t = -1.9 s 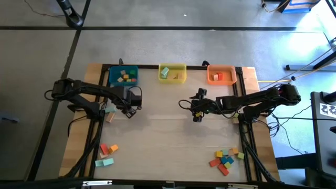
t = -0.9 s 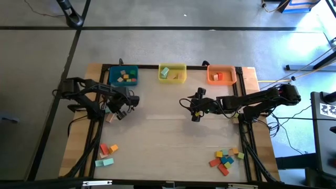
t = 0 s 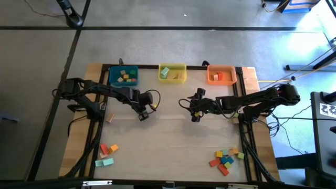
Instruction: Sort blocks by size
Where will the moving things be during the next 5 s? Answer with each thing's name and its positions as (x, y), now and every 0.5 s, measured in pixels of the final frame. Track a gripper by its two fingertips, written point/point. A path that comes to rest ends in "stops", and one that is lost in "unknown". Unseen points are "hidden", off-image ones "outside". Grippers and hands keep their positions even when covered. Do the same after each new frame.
light teal rectangular block: hidden hidden hidden hidden (146, 104) (155, 88) (164, 71) stops
robot's left gripper: (143, 109)/(143, 109) (145, 106)/(145, 106) (144, 103)/(145, 109) (142, 105)/(143, 112) (143, 107)/(144, 112) (156, 98)/(157, 102) (163, 70)/(166, 74) (163, 66)/(166, 69) (163, 66)/(167, 71) (157, 83)/(160, 90) (133, 106)/(137, 112)

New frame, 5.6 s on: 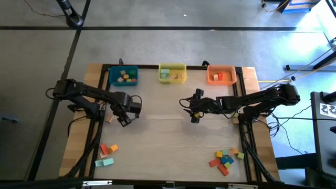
robot's left gripper: (116, 112)/(119, 117) (110, 118)/(110, 118) (109, 118)/(109, 119) (125, 121)/(125, 121) (113, 113)/(113, 113) (109, 113)/(109, 113) (124, 116)/(124, 116) (143, 118)/(143, 118) (149, 114)/(149, 114) (149, 116)/(149, 117) (144, 113)/(145, 120)

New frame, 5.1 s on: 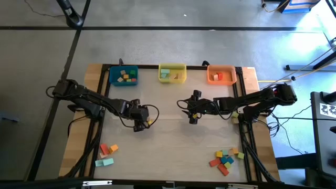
tan rectangular block: hidden hidden hidden (149, 116) hidden hidden hidden (168, 74) stops
robot's left gripper: (143, 113)/(144, 120) (145, 115)/(146, 122) (145, 116)/(145, 122) (149, 115)/(149, 118) (161, 87)/(164, 91) (163, 69)/(167, 72) (165, 67)/(168, 70) (165, 68)/(169, 73) (158, 89)/(161, 95) (142, 110)/(145, 117) (127, 125)/(130, 132)

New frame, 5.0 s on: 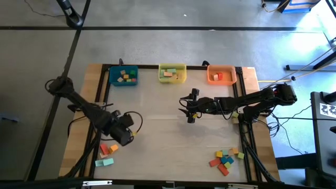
orange block: (113, 149) (113, 149) hidden hidden hidden hidden hidden hidden (141, 128) (152, 119) (164, 112)
robot's left gripper: (127, 125)/(130, 132) (115, 138)/(119, 144) (111, 146)/(116, 151) (110, 145)/(114, 150) (111, 146)/(114, 149) (113, 147)/(115, 151) (124, 143)/(126, 146) (130, 135)/(132, 139) (139, 125)/(141, 129) (154, 115)/(155, 120) (165, 110)/(166, 115)
robot's right gripper: (179, 109)/(180, 99) (179, 109)/(180, 99) (178, 109)/(180, 99) (178, 111)/(179, 101) (178, 110)/(179, 101) (178, 110)/(179, 101) (178, 111)/(180, 101) (179, 111)/(180, 101) (180, 112)/(182, 102) (178, 115)/(178, 105) (170, 118)/(170, 108)

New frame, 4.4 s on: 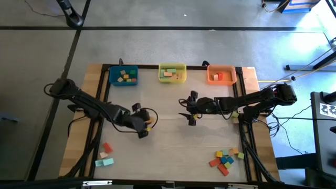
orange block: (150, 120) (162, 114) (167, 113) stops
robot's left gripper: (150, 118)/(151, 122) (164, 110)/(165, 115) (169, 111)/(170, 116) stops
robot's right gripper: (179, 113)/(180, 104) (171, 118)/(171, 108) (167, 119)/(167, 109) (167, 119)/(166, 109) (166, 119)/(165, 112) stops

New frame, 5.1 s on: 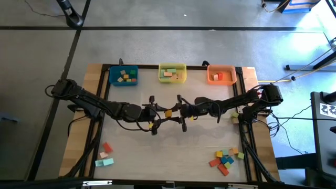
orange block: (168, 113) (169, 113) (169, 113) (170, 111) (176, 106) hidden hidden hidden hidden hidden hidden
robot's left gripper: (170, 110)/(171, 118) (170, 110)/(171, 117) (170, 110)/(171, 117) (169, 106)/(169, 114) (158, 107)/(159, 114) (154, 107)/(156, 113) (154, 107)/(156, 113) (154, 107)/(156, 113) (154, 107)/(156, 113) (154, 107)/(156, 113) (153, 110)/(154, 117)
robot's right gripper: (165, 118)/(164, 112) (165, 118)/(165, 112) (165, 118)/(165, 113) (165, 118)/(165, 112) (178, 103)/(179, 98) (203, 78)/(206, 74) (216, 67)/(220, 64) (217, 75)/(220, 73) (216, 77)/(220, 75) (215, 76)/(221, 71) (199, 93)/(202, 84)

